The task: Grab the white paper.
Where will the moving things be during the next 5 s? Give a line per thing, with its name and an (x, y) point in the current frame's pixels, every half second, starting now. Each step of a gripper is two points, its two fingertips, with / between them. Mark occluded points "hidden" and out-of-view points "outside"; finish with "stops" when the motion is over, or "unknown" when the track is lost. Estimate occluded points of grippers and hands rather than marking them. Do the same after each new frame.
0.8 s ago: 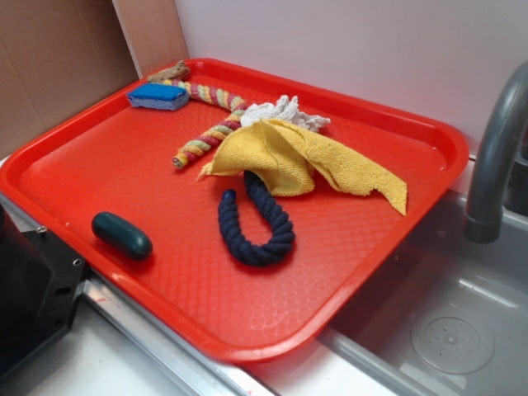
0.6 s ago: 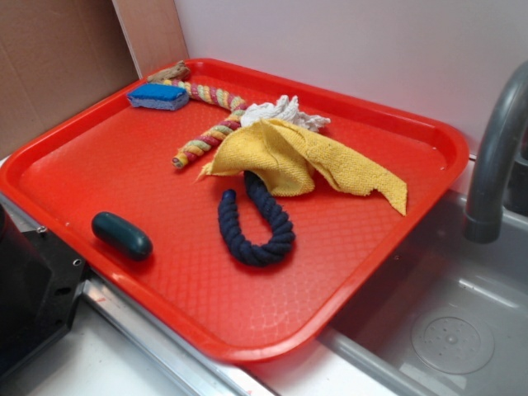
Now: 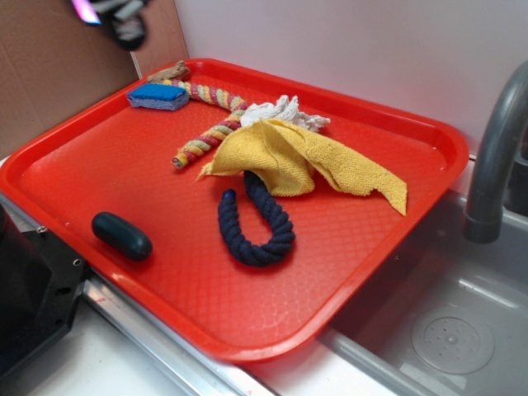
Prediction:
crumpled white paper: (281, 121) (281, 122) (280, 127) (274, 133) (268, 138) (269, 139) (270, 140) (276, 139) (270, 139) (200, 109) hidden
yellow cloth: (302, 161) (302, 162) (305, 169) (294, 174) (281, 177) (285, 179) (291, 182) (294, 182) (293, 181) (290, 180) (289, 180)
robot's right gripper: (117, 34)/(148, 52) (272, 94)/(292, 116) (320, 119)/(338, 152) (297, 146)/(310, 166) (219, 64)/(229, 73) (202, 61)/(212, 72) (258, 121)/(275, 151) (282, 141)/(301, 169) (275, 146)/(288, 161) (205, 118)/(219, 125) (53, 18)/(72, 18)

